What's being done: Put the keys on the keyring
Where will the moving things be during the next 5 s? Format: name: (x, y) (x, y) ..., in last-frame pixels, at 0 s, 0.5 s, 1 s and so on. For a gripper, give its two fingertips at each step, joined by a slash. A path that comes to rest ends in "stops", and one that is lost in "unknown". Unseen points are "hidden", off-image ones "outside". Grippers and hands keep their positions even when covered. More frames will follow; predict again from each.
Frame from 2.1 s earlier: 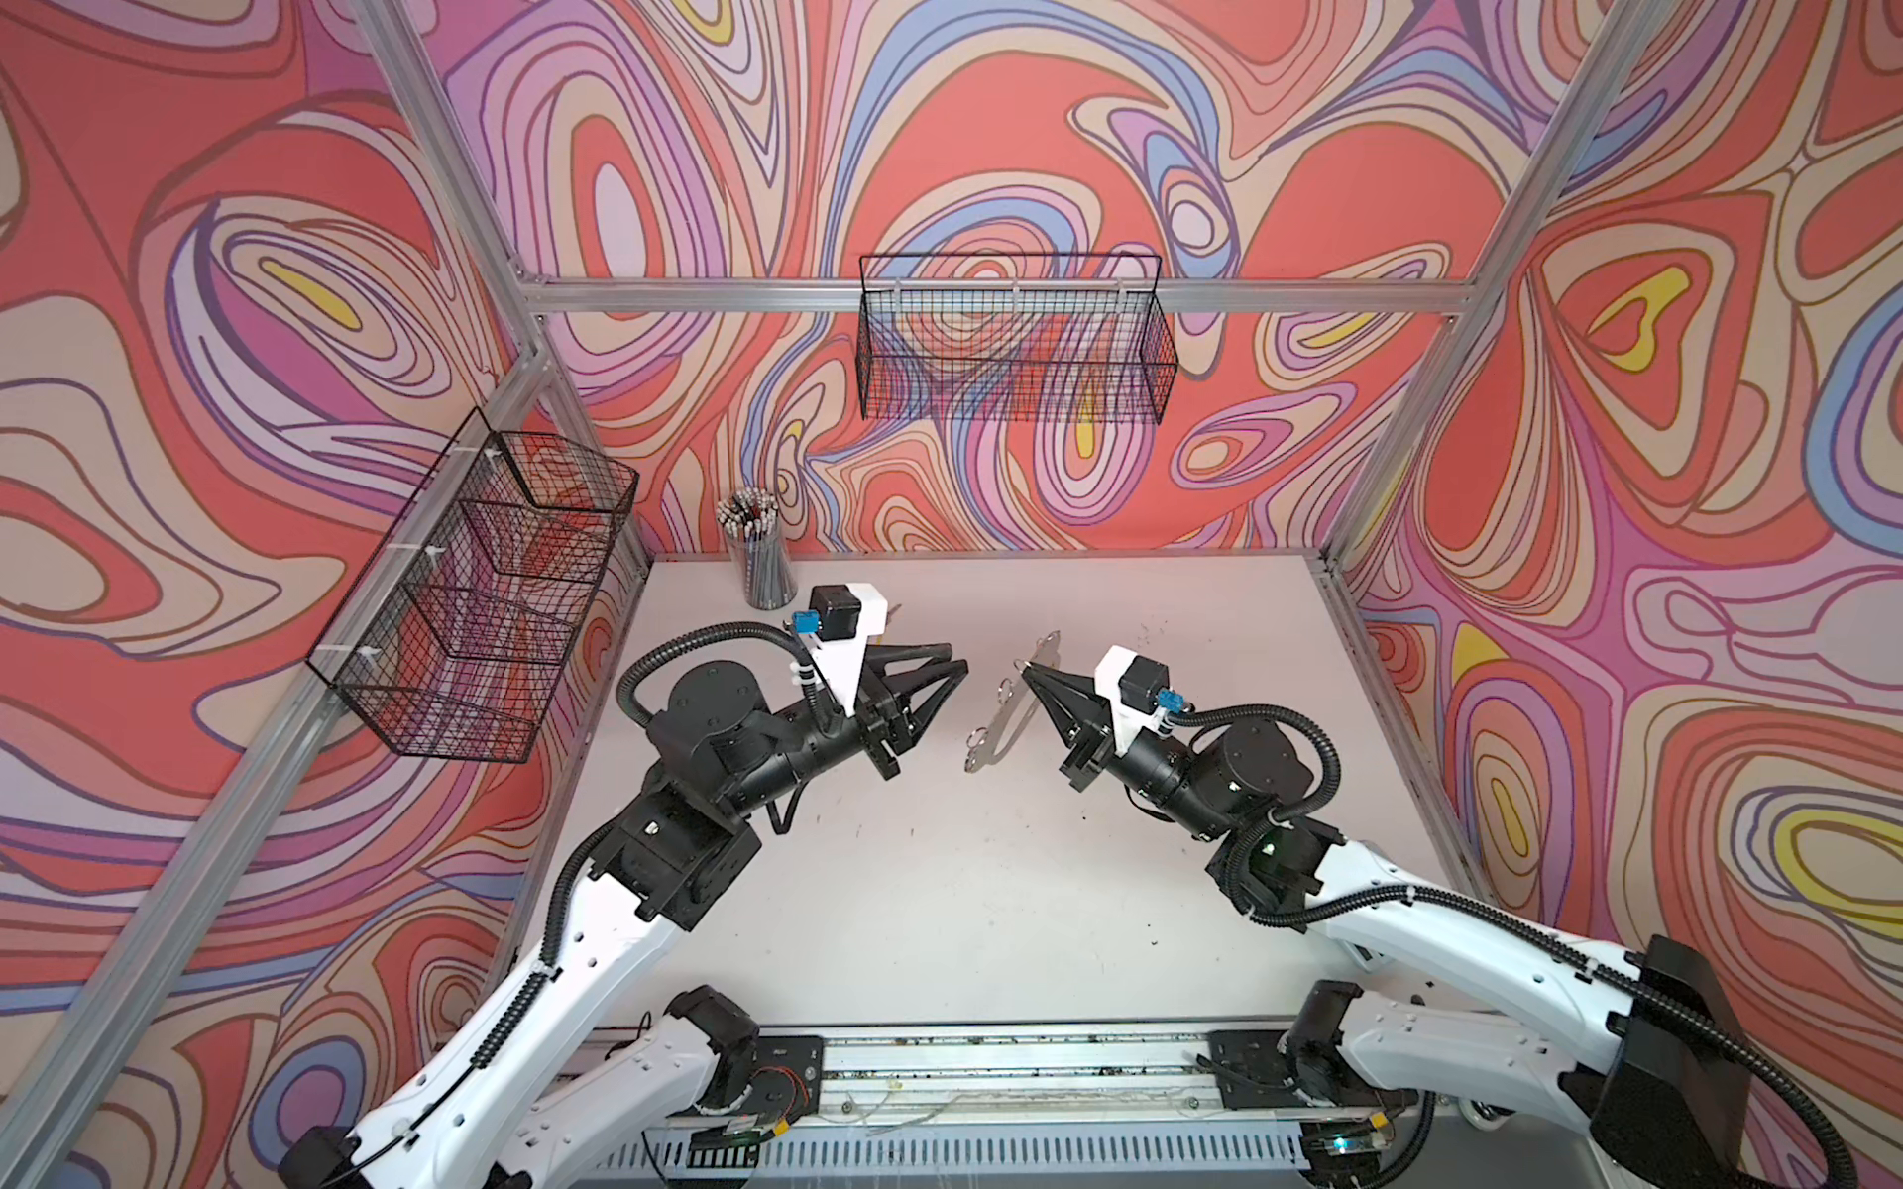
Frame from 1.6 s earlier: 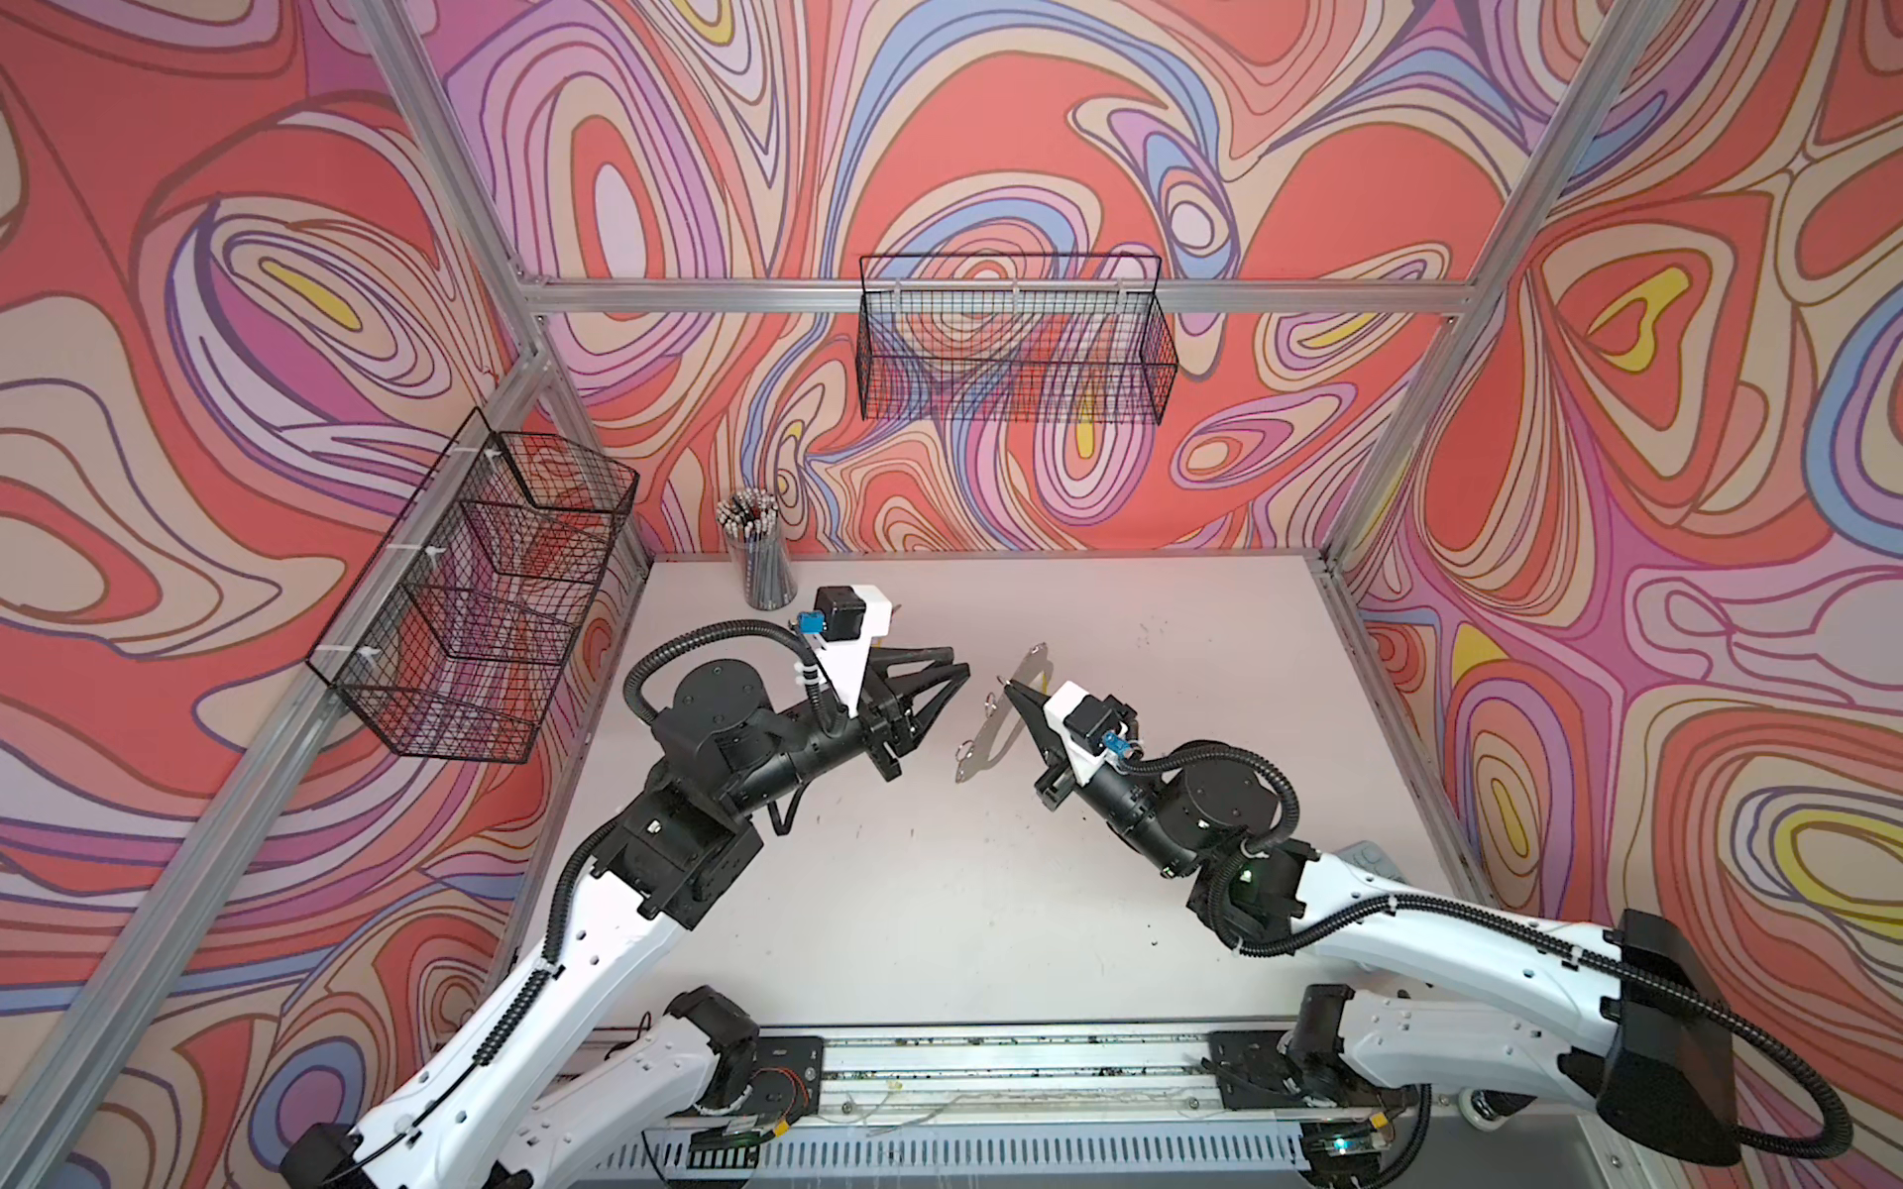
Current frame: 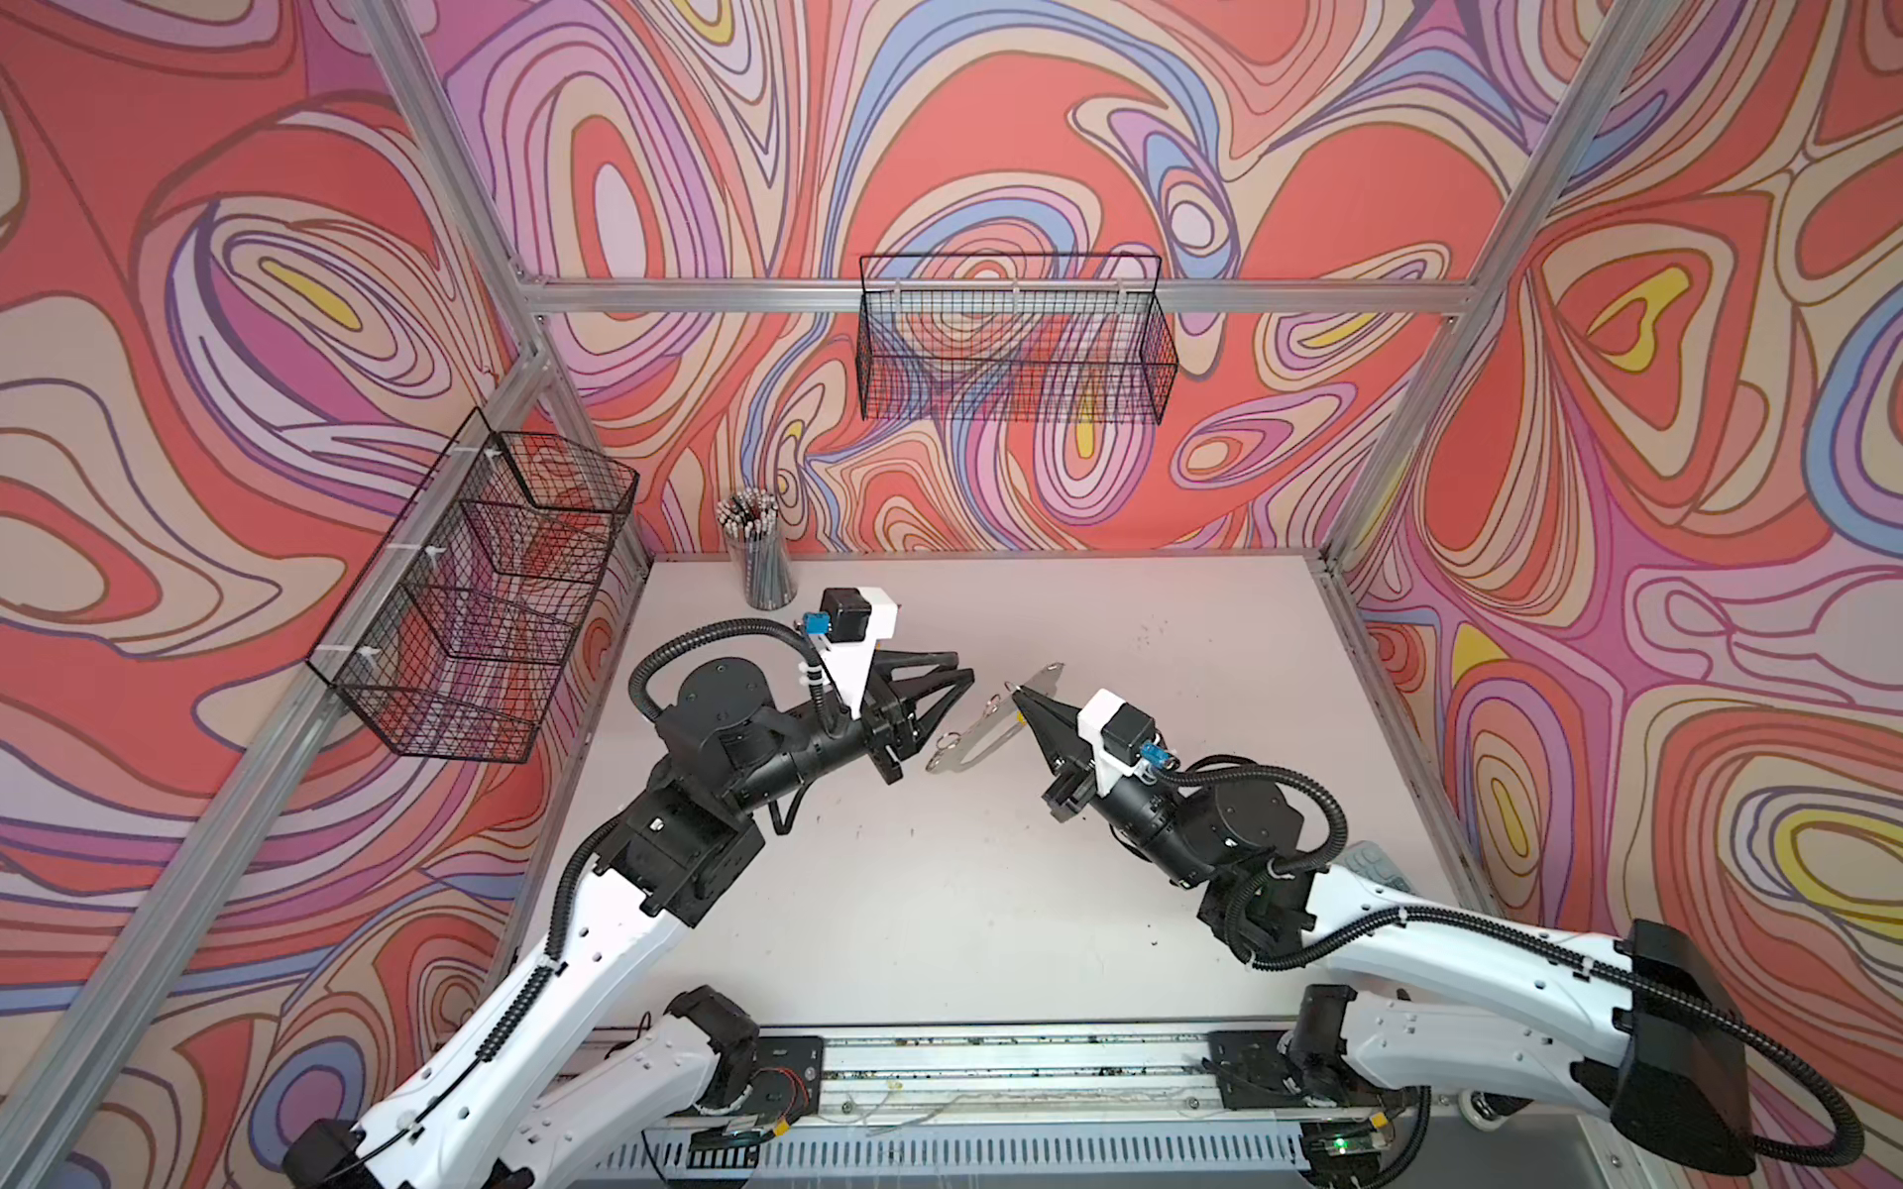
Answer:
metal keyring plate with rings: (993, 719) (1044, 687) (1020, 704) (1016, 706) (1017, 706) (1018, 711) (1014, 719) stops
robot's left gripper: (957, 660)/(971, 675) (979, 658)/(990, 677) (1001, 660)/(1010, 677) (1010, 662)/(1018, 677) (1016, 666)/(1020, 677) (1014, 674)/(1014, 674) stops
robot's right gripper: (1016, 693)/(1017, 692) (1054, 656)/(1055, 655) (1030, 669)/(1030, 668) (1028, 674)/(1028, 673) (1027, 673)/(1027, 672) (1027, 676)/(1025, 667) (1058, 672)/(1057, 652) (1032, 680)/(1031, 660) (1018, 686)/(1018, 677) stops

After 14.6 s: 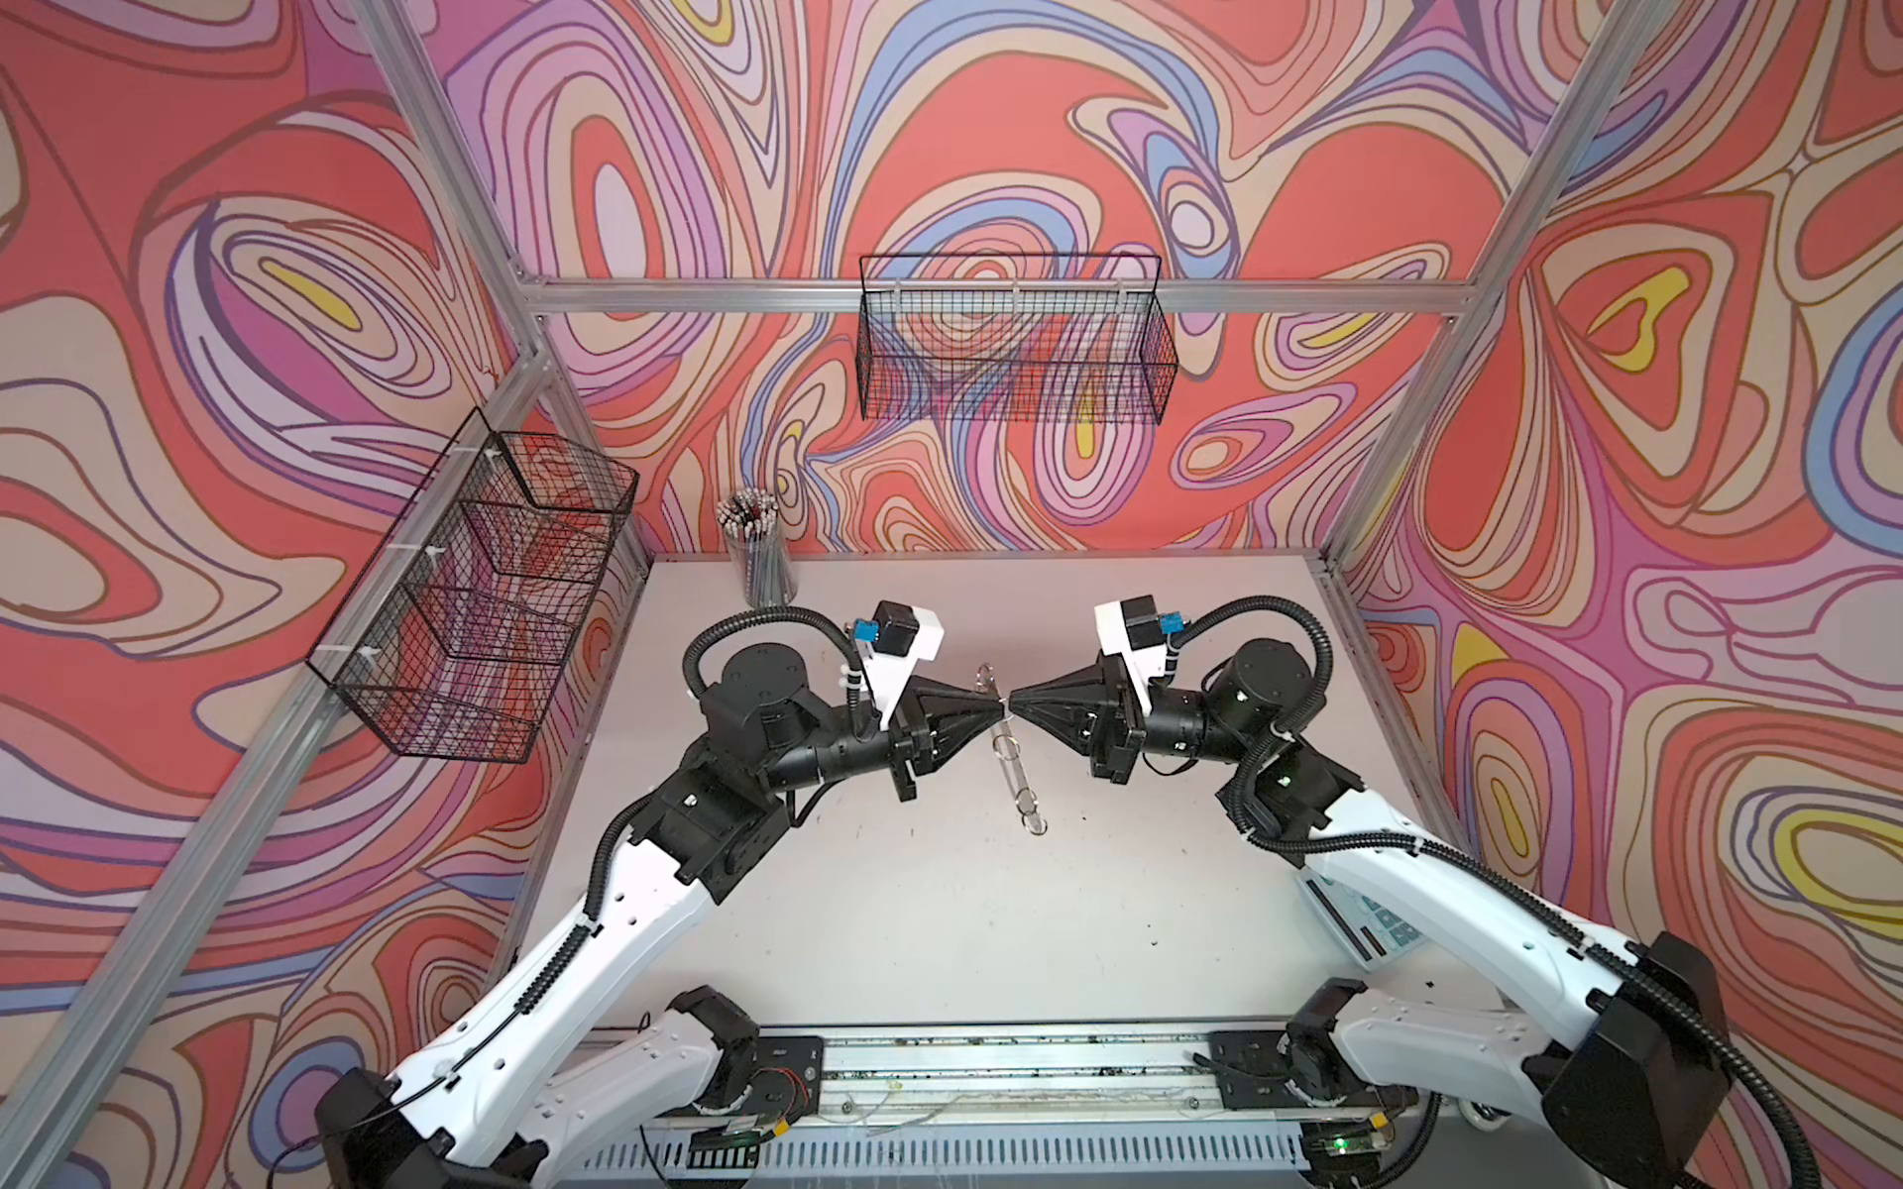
metal keyring plate with rings: (1011, 749) (1005, 752) (999, 754) (971, 739) (911, 729) (896, 728) (893, 735) (899, 732) (901, 658) (894, 577) (902, 578)
robot's left gripper: (1000, 707)/(1003, 712) (1004, 709)/(1004, 710) (997, 715)/(997, 715) (965, 705)/(965, 706) (879, 688)/(879, 688) (859, 691)/(860, 691) (862, 697)/(863, 698) (870, 692)/(870, 692) (875, 616)/(876, 616) (865, 558)/(865, 558) (875, 561)/(875, 560)
robot's right gripper: (1010, 700)/(1010, 699) (1011, 699)/(1012, 697) (1060, 676)/(1074, 649) (1042, 664)/(1059, 645) (935, 650)/(942, 650) (879, 635)/(882, 637) (872, 622)/(873, 622) (919, 657)/(919, 658) (1017, 605)/(1018, 605) (1097, 646)/(1098, 646) (1112, 664)/(1113, 664)

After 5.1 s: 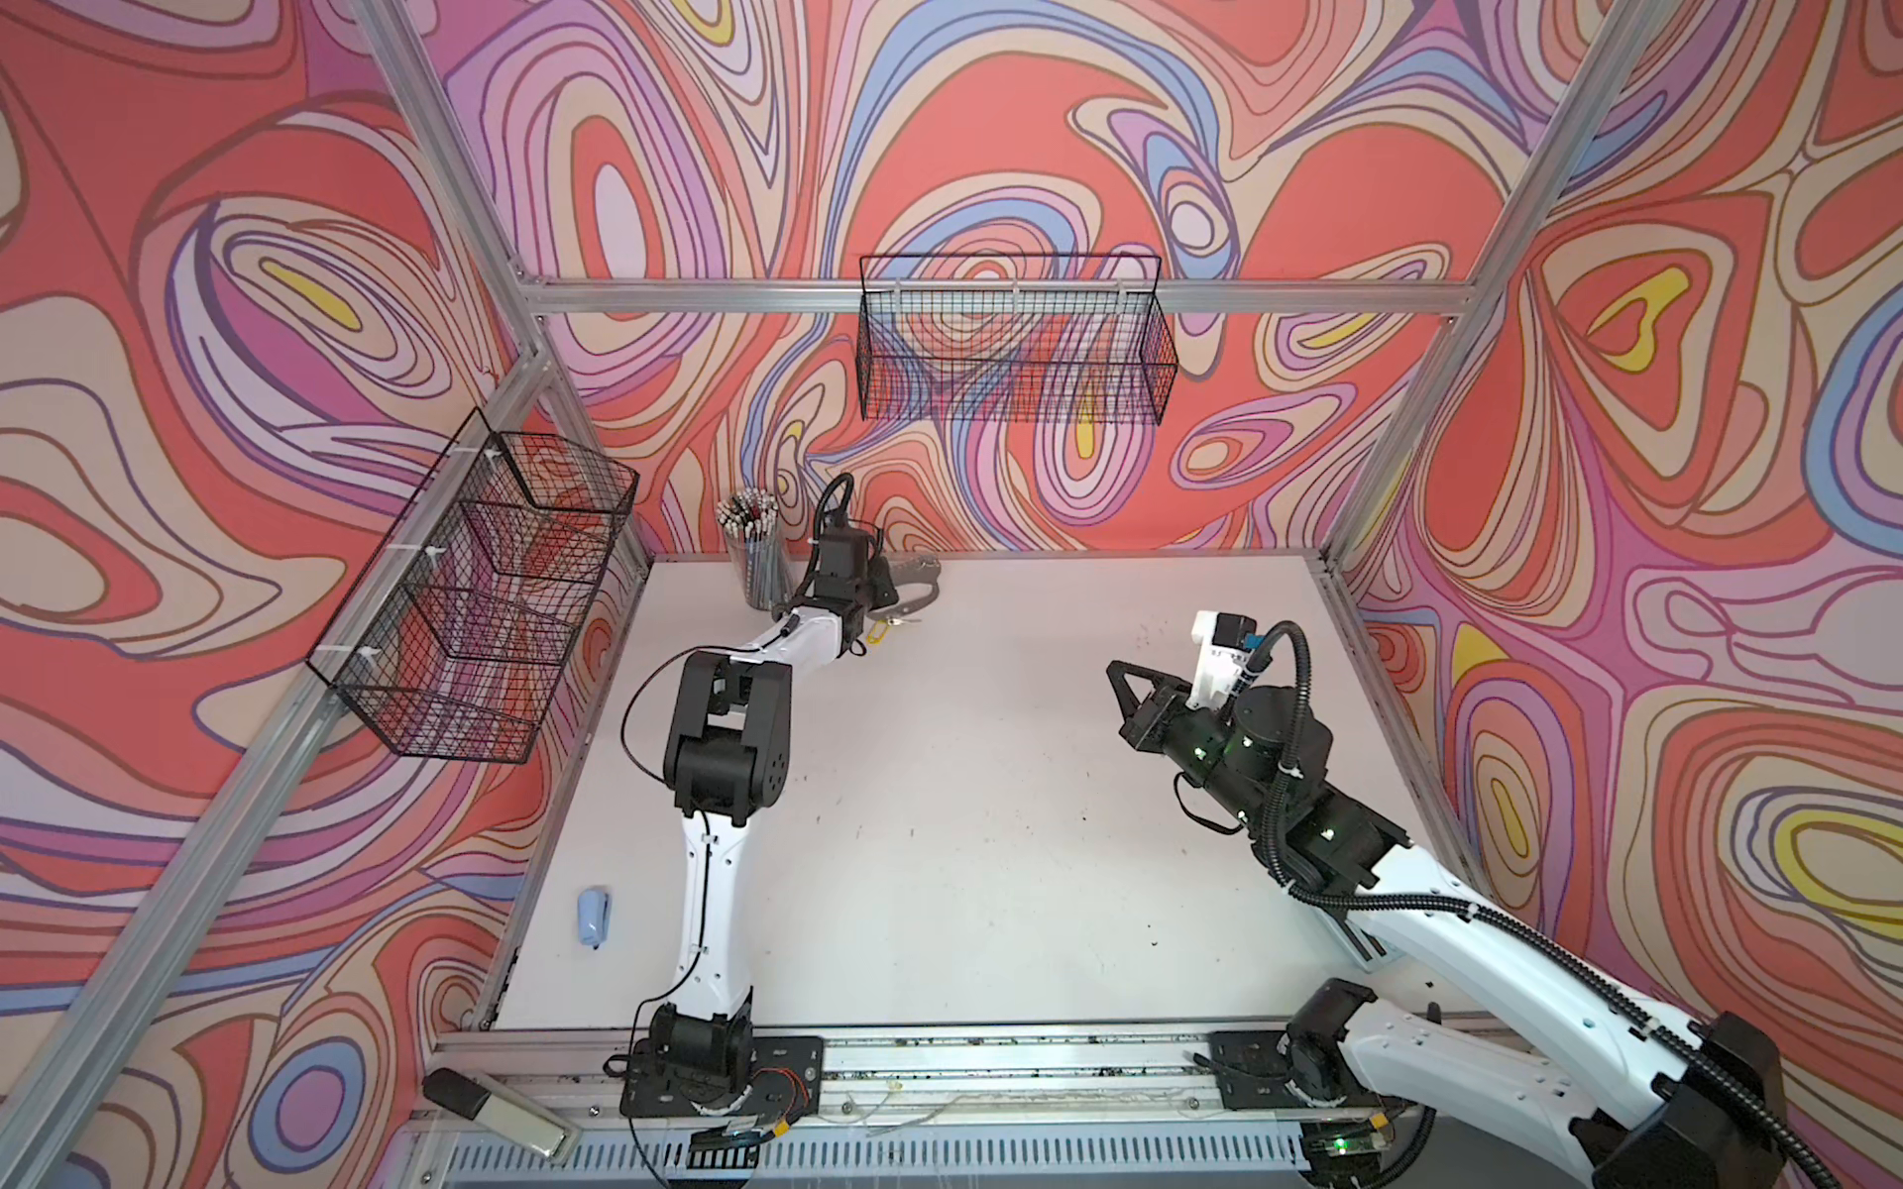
metal keyring plate with rings: (904, 583) (910, 645) (964, 734) (954, 700) (889, 720) (867, 731) (864, 736) (863, 742) stops
key with yellow tag: (880, 627) (916, 687) (965, 778) (975, 797) (975, 797) (975, 797) (975, 800) (975, 804) (975, 808) (1004, 793) (1058, 809)
robot's left gripper: (875, 574)/(875, 574) (881, 627)/(881, 627) (946, 703)/(947, 703) (933, 672)/(933, 672) (850, 685)/(850, 685) (826, 709)/(826, 709) stops
robot's right gripper: (1111, 665)/(1111, 665) (1110, 674)/(1111, 674) (1127, 688)/(1128, 688) (1097, 713)/(1099, 713) (1000, 752)/(1009, 753) (982, 778)/(989, 778) (992, 794)/(1000, 793) (978, 793)/(989, 794) (984, 800)/(990, 801) (1003, 768)/(1005, 768) (1079, 799)/(1081, 799)

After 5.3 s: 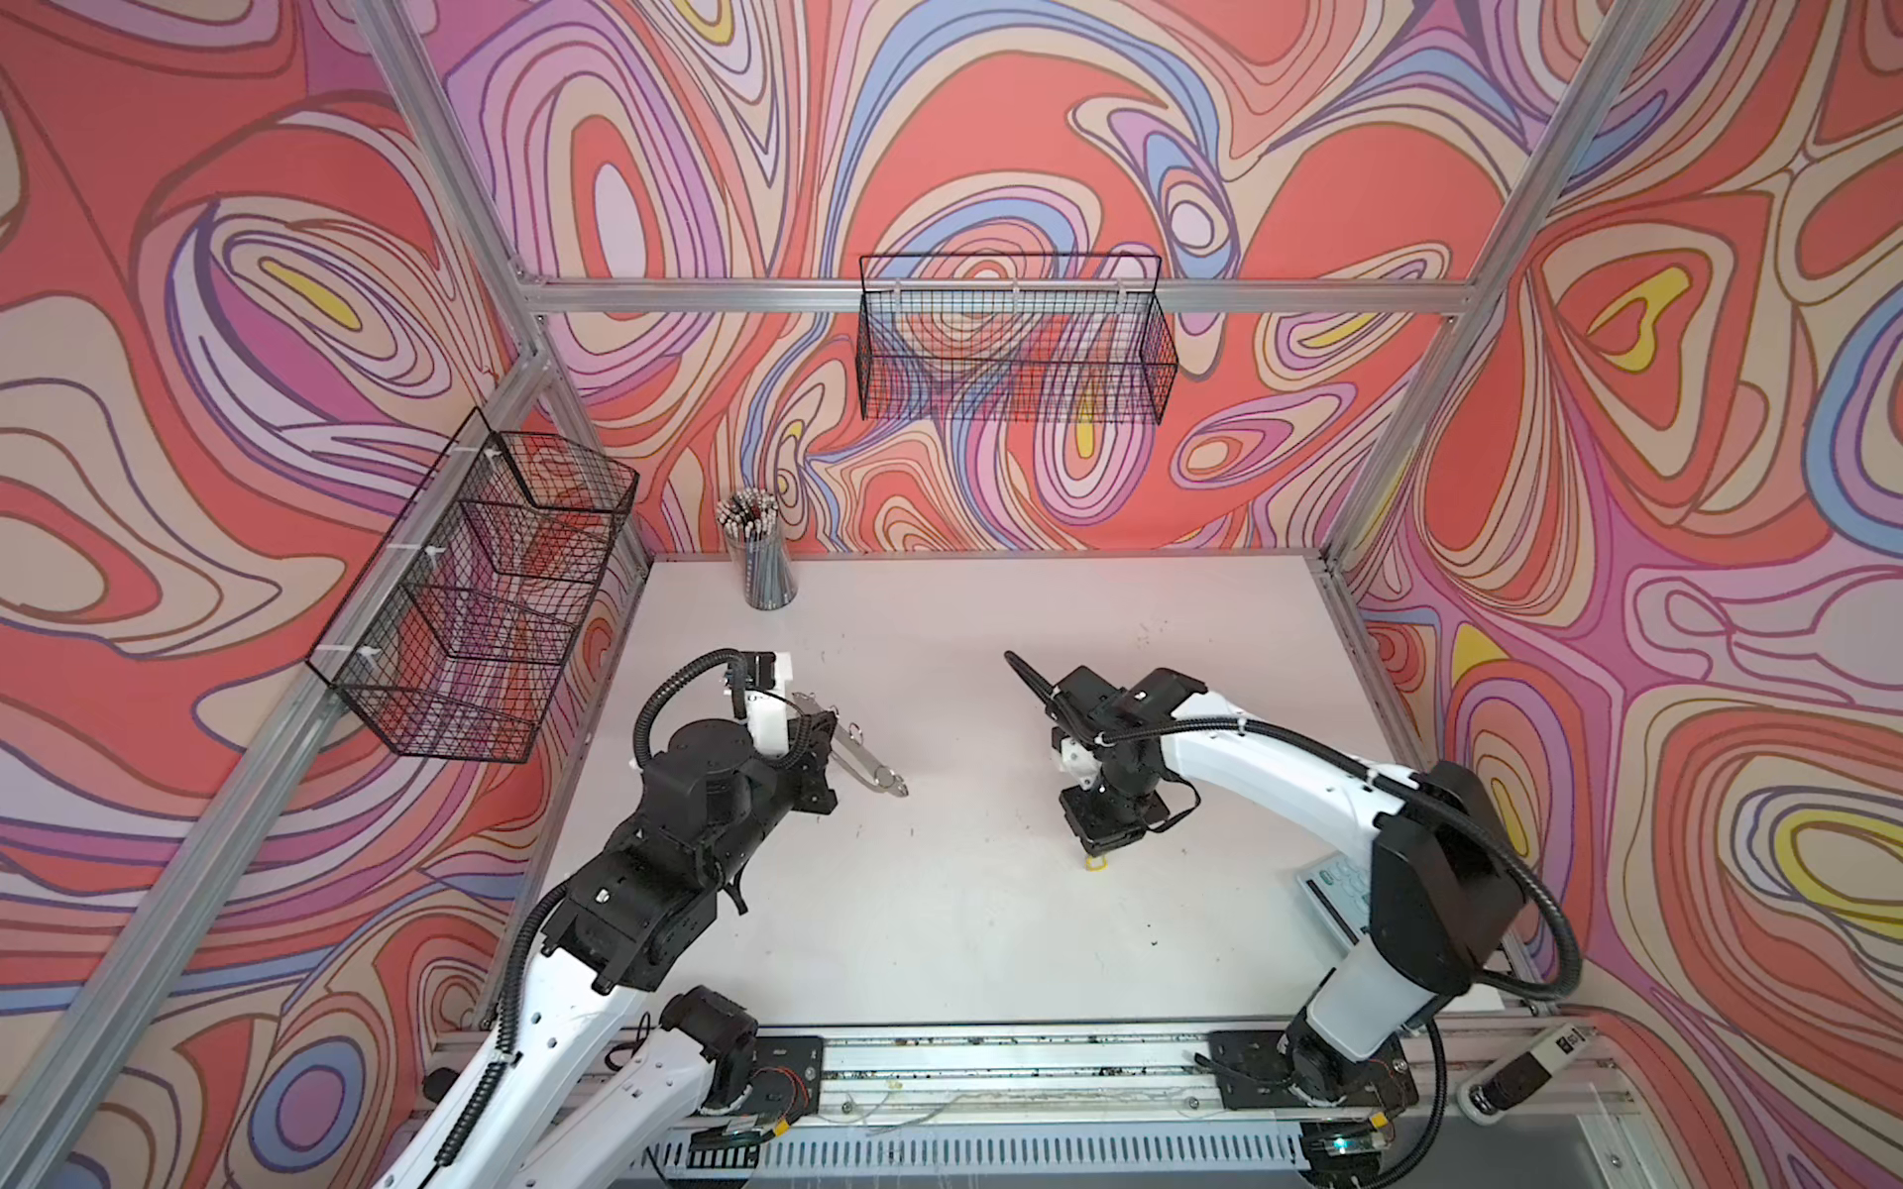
key with yellow tag: (1094, 853) (1081, 846) (1068, 839) (1056, 832) (1056, 832) (1056, 832) (1056, 832) (1056, 832) hidden hidden hidden
robot's right gripper: (1094, 851)/(1095, 851) (1063, 833)/(1064, 833) (1052, 811)/(1053, 811) (1037, 764)/(1052, 761) (1054, 806)/(1064, 804) (1050, 810)/(1059, 808) (1054, 813)/(1055, 813) (1061, 806)/(1062, 806) (1058, 796)/(1059, 796) stops

